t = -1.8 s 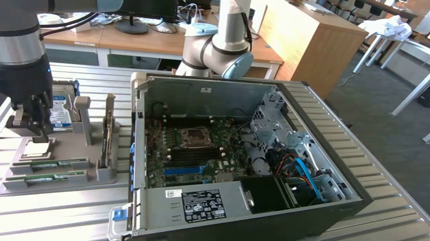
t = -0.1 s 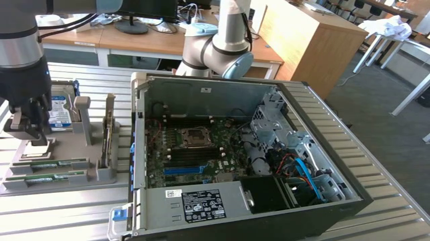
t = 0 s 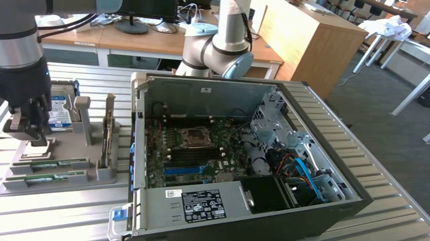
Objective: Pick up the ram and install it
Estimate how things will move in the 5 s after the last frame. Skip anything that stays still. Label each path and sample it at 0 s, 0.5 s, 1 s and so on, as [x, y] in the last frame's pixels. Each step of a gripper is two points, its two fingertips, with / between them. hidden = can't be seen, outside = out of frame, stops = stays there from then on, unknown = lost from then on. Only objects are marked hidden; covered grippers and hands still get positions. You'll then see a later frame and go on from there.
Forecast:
gripper: [45, 136]/[41, 146] [43, 139]/[39, 150] [42, 143]/[37, 153] [42, 143]/[38, 154] [42, 145]/[38, 155] [43, 146]/[39, 157] [44, 148]/[40, 159] [45, 150]/[41, 161] [45, 152]/[41, 162] stops

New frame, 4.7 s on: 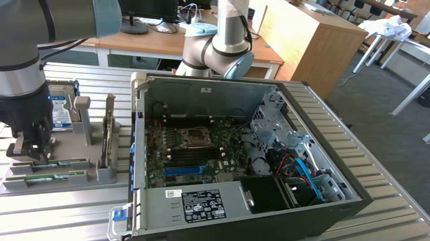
gripper: [46, 154]/[42, 164] [46, 154]/[42, 164] [45, 156]/[41, 166] [45, 157]/[41, 168] [45, 157]/[41, 168] [48, 157]/[44, 168] [51, 157]/[47, 168] [54, 157]/[50, 168] [54, 157]/[51, 168] [55, 159]/[51, 170] [55, 160]/[52, 171]

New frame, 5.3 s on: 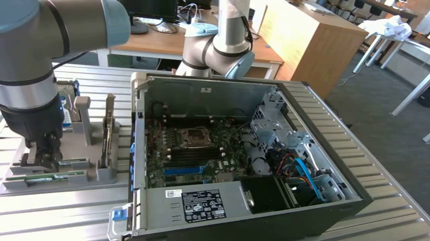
gripper: [56, 161]/[52, 172] [56, 163]/[53, 173] [57, 165]/[53, 175] [57, 166]/[54, 177] [58, 167]/[55, 178] stops

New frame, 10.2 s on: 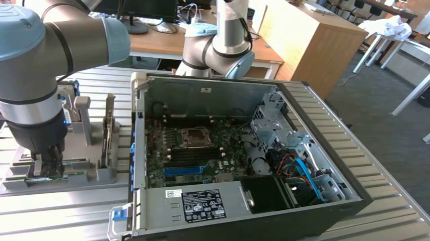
green RAM stick: [46, 177] [46, 177] [46, 177] [46, 177] [46, 177] [46, 177] [46, 177] [45, 176] [44, 174] [43, 171] [41, 168]
gripper: [58, 174]/[57, 178] [58, 174]/[57, 178] [58, 174]/[57, 178] [58, 174]/[57, 178] [57, 176]/[57, 176] [57, 176]/[57, 176] [57, 176]/[57, 176] [57, 174]/[57, 175] [56, 172]/[56, 172] [54, 168]/[54, 169] [53, 165]/[53, 165]

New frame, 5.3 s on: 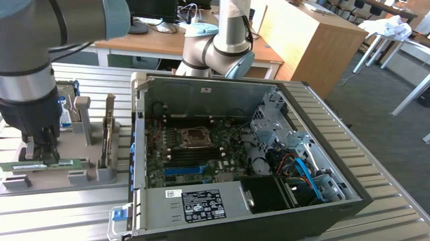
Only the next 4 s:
green RAM stick: [40, 165] [39, 160] [37, 156] [35, 151] [34, 146] [32, 141] [30, 135] [28, 130] [26, 124]
gripper: [52, 162]/[52, 162] [51, 158]/[50, 158] [49, 153]/[49, 154] [47, 149]/[47, 149] [46, 144]/[46, 144] [44, 139]/[44, 139] [42, 133]/[42, 133] [40, 127]/[40, 128] [38, 122]/[38, 122]

